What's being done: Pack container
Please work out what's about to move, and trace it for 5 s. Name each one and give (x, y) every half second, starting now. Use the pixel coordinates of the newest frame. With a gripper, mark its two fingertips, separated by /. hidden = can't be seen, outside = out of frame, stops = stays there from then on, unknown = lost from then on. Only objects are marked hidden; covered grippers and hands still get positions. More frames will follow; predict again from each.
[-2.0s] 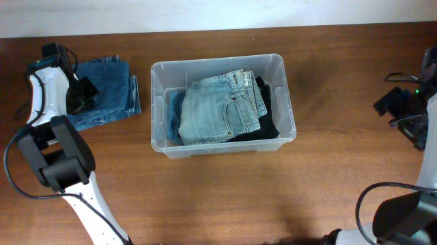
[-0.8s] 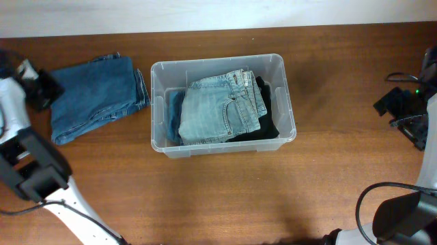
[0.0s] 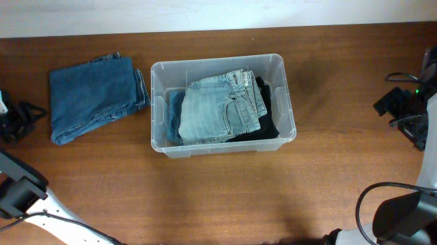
folded dark blue jeans: (97, 97) (97, 97) (97, 97) (98, 97) (99, 93) (97, 77) (97, 47) (149, 38) (236, 55) (262, 64) (269, 70)
robot's left gripper: (38, 124)/(49, 110) (45, 122)/(55, 110) (59, 116)/(68, 105) (64, 112)/(73, 101) (74, 105)/(74, 104) (38, 84)/(38, 83) outside (136, 2)/(137, 3) (247, 24)/(248, 24) (274, 38)/(275, 38) (269, 57)/(270, 57)

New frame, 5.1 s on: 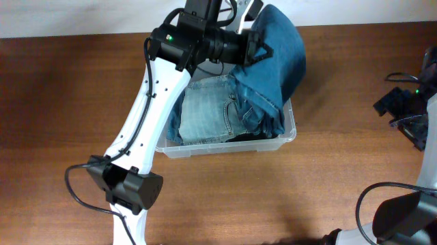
folded dark blue jeans: (270, 71) (280, 54) (275, 75) (249, 83) (227, 91) (217, 97) (212, 101) (212, 102) (214, 104) stops
robot's left gripper: (270, 52)/(272, 52) (282, 29)/(283, 29) (273, 58)/(274, 59) (232, 60)/(233, 60) (199, 78)/(200, 78) (176, 91)/(185, 90) (166, 76)/(183, 75) (178, 93)/(180, 93) (194, 114)/(196, 115) (209, 92)/(211, 92) (248, 106)/(249, 107)

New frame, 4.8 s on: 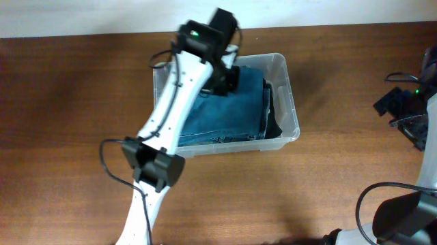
robot's left gripper: (229, 94)/(230, 95) (251, 117)/(252, 117) (258, 105)/(259, 106) (243, 72)/(244, 72) (242, 83)/(242, 83) (203, 65)/(203, 65) (196, 81)/(196, 81) (197, 72)/(197, 72) (251, 92)/(251, 92) (257, 125)/(257, 125) (245, 104)/(245, 104)

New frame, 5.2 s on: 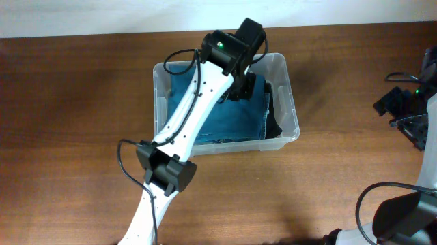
robot's left gripper: (237, 97)/(237, 97) (232, 124)/(232, 124) (246, 77)/(246, 77) (247, 89)/(247, 89) (209, 67)/(219, 68) (146, 64)/(169, 65) (101, 157)/(150, 160) (107, 155)/(155, 160) (133, 134)/(171, 146) (126, 142)/(165, 152) (116, 150)/(155, 155)

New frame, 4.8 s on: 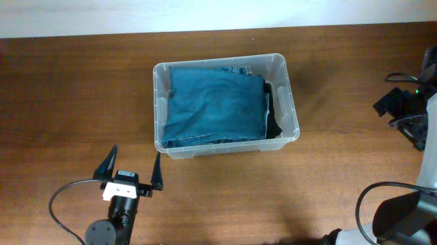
robot's left gripper: (117, 146)/(157, 153) (119, 155)/(156, 160) stops
robot's right gripper: (383, 116)/(412, 144) (383, 116)/(412, 144) (383, 116)/(412, 144) (383, 116)/(412, 144) (377, 113)/(414, 145) (368, 153)/(401, 181) (322, 141)/(355, 147) (311, 143)/(345, 143) (308, 148)/(343, 146) stops

